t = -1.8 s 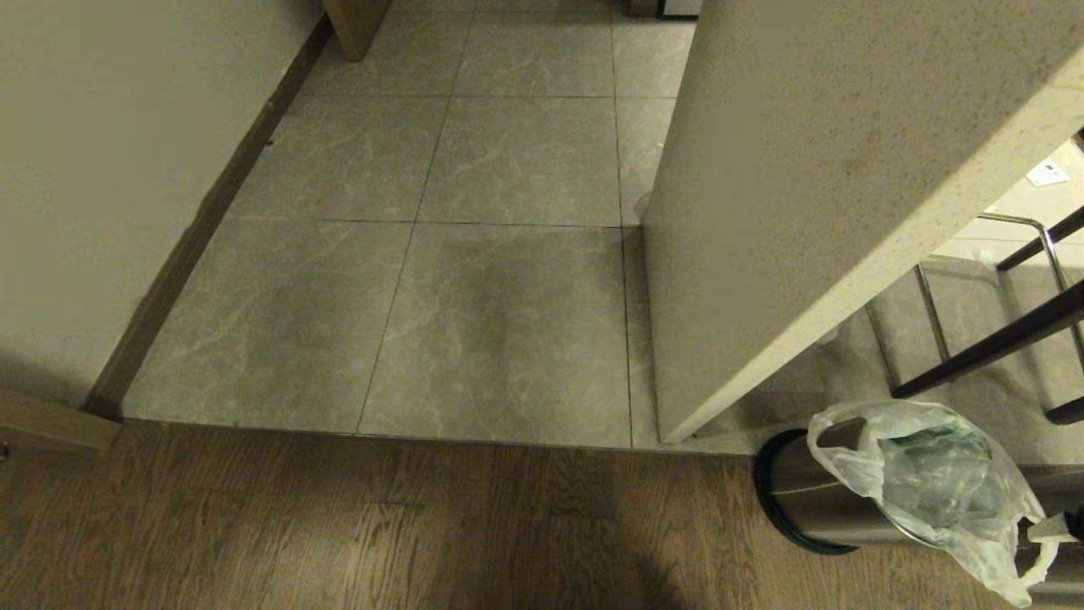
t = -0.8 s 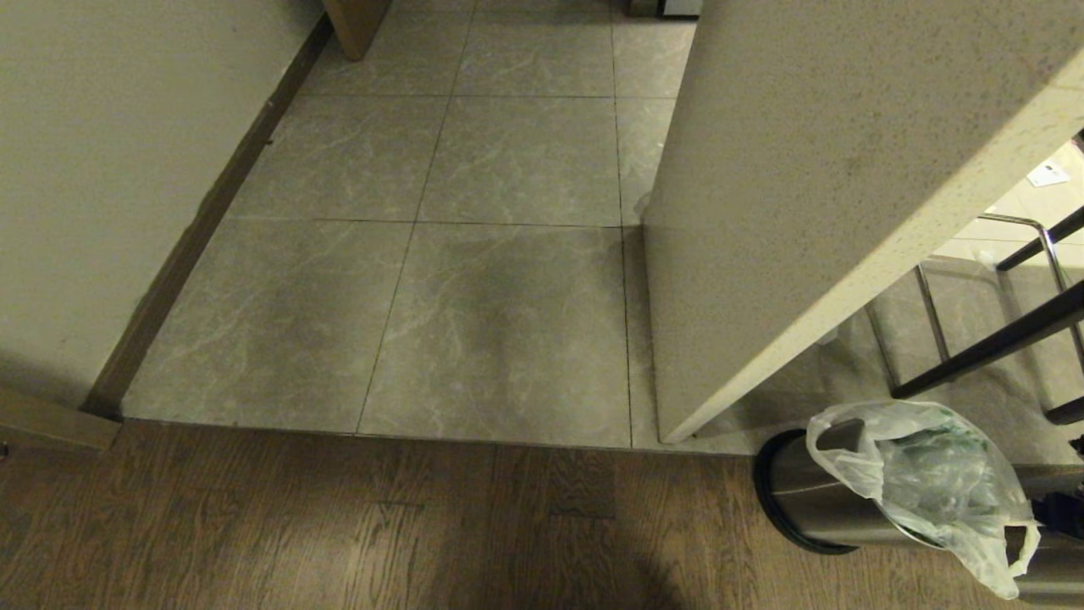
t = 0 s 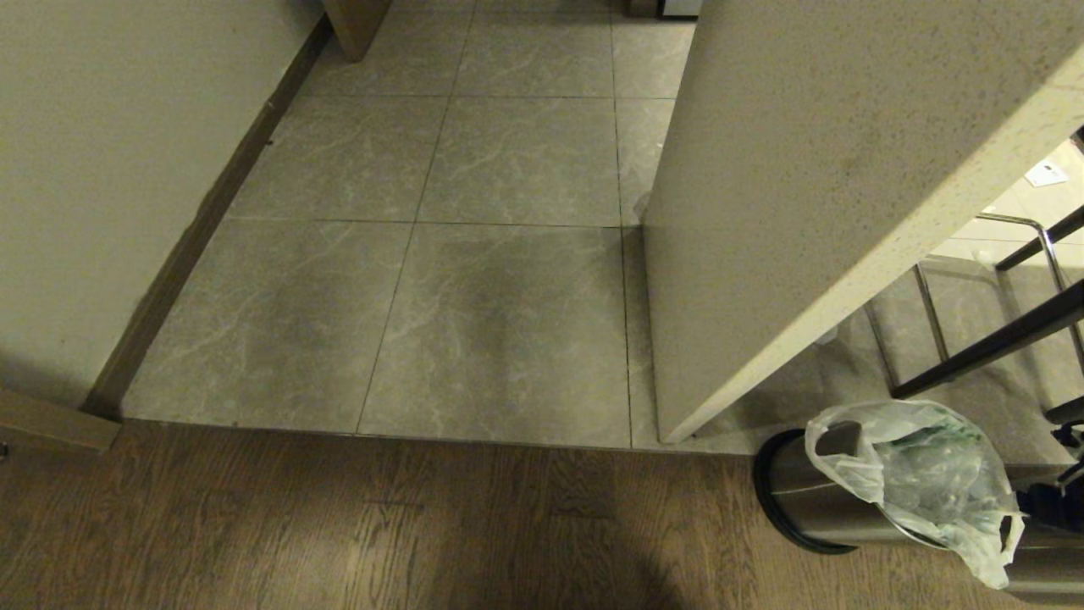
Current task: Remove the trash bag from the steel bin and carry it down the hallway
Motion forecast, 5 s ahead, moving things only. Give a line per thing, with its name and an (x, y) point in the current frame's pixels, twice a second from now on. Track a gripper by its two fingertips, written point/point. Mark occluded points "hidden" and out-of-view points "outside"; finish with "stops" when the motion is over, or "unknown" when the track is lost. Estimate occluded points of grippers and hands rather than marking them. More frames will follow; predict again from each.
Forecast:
right gripper: (993, 513)/(994, 503) (991, 502)/(992, 491) (991, 496)/(993, 486) (1009, 526)/(1009, 517) (1023, 534)/(1025, 526) (1026, 532)/(1027, 524) (1011, 518)/(1013, 510) (997, 515)/(998, 507) stops

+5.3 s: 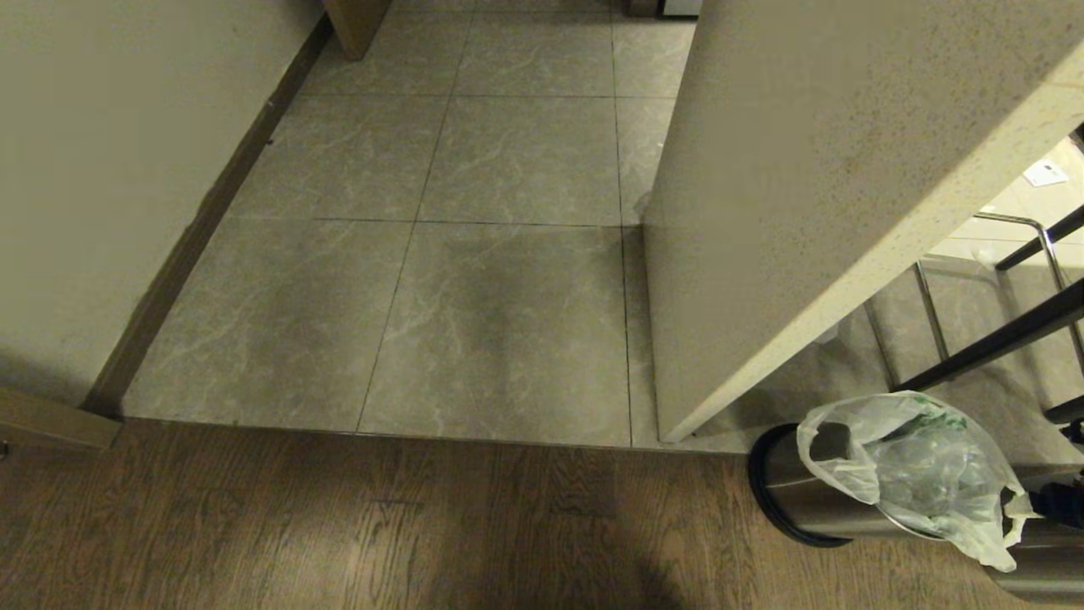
translucent white plastic trash bag: (918, 473) (918, 473) (915, 471) (915, 471) (925, 471) (943, 451) (964, 437) (954, 464) (954, 506) (950, 517) (948, 517)
right gripper: (1004, 513)/(1006, 505) (1000, 523)/(1000, 513) (989, 520)/(986, 510) (997, 520)/(994, 510) (1020, 513)/(1016, 503) (1077, 464)/(1072, 454) outside outside outside outside outside

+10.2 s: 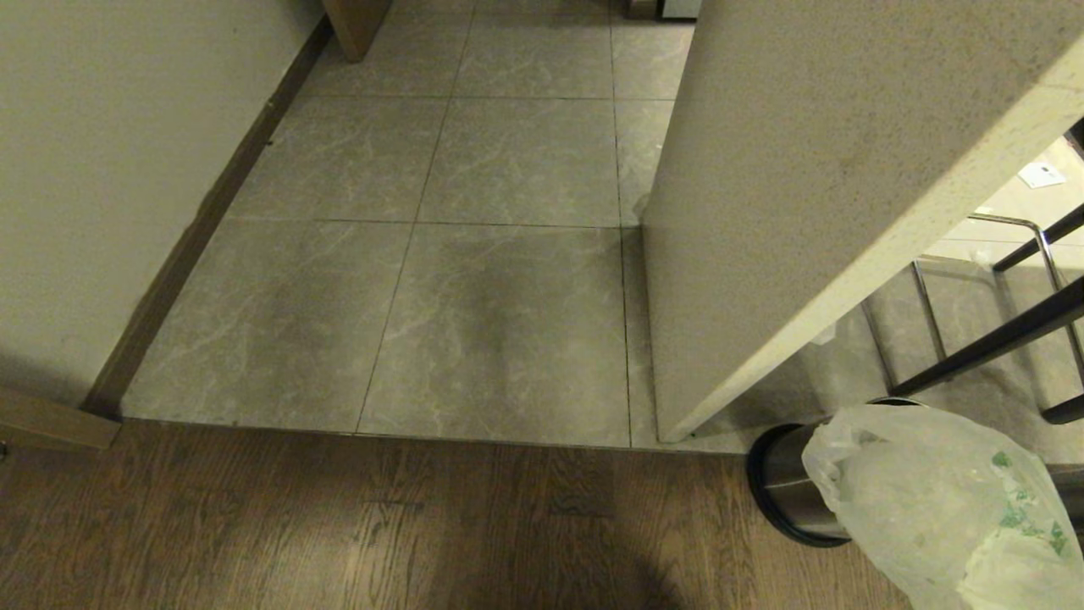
translucent white plastic trash bag: (948, 515) (935, 535) (920, 568) (906, 600) hidden hidden hidden hidden hidden hidden hidden

